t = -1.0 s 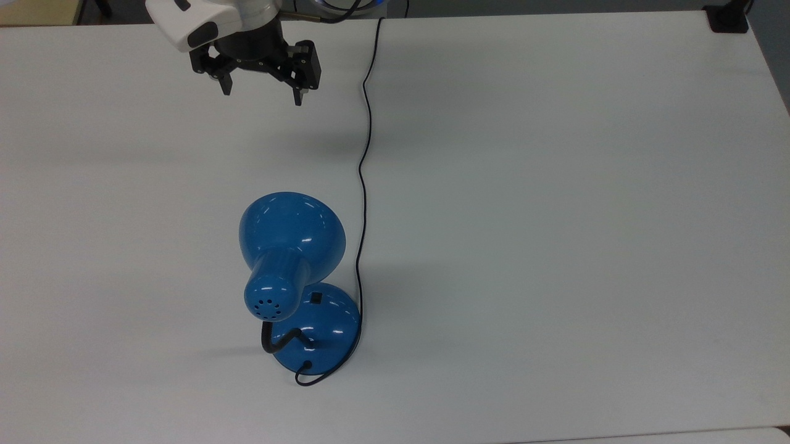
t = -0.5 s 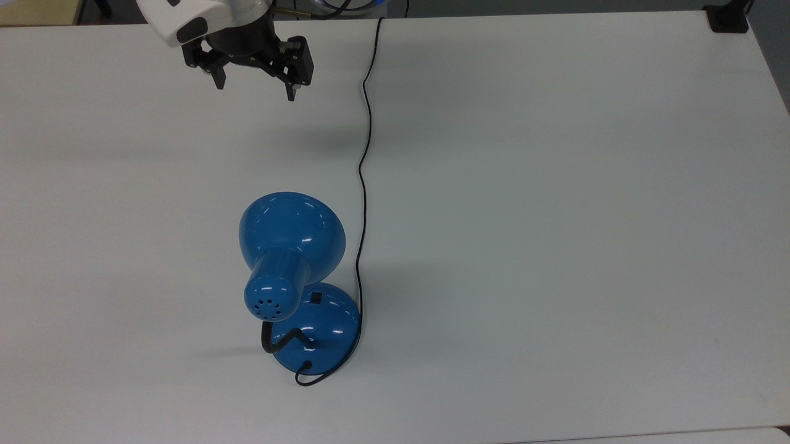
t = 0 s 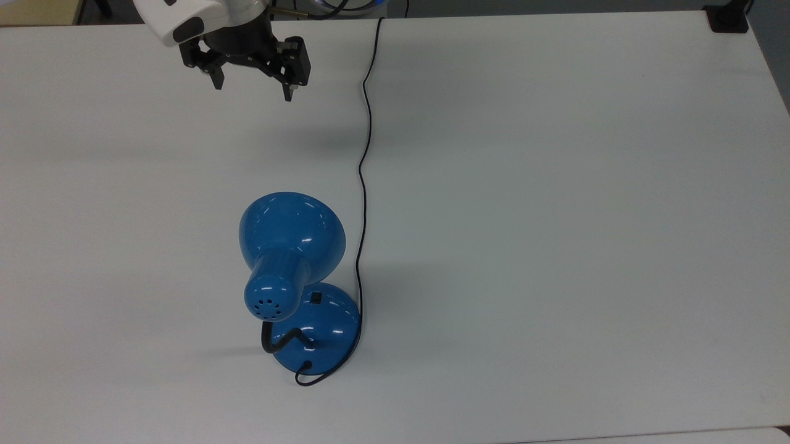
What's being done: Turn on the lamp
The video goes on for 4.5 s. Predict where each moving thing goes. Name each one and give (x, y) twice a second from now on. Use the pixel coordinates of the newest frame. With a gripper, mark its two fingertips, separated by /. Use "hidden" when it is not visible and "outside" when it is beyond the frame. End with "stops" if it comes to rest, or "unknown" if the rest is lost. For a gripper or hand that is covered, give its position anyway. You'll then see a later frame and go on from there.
gripper: (224, 86)/(287, 96) (259, 131)/(283, 132) (286, 198)/(287, 198) (306, 256)/(306, 256) (320, 288)/(320, 288) (322, 304)/(323, 304) (323, 306)/(324, 306) (318, 256)/(321, 256) (270, 129)/(298, 132) unknown

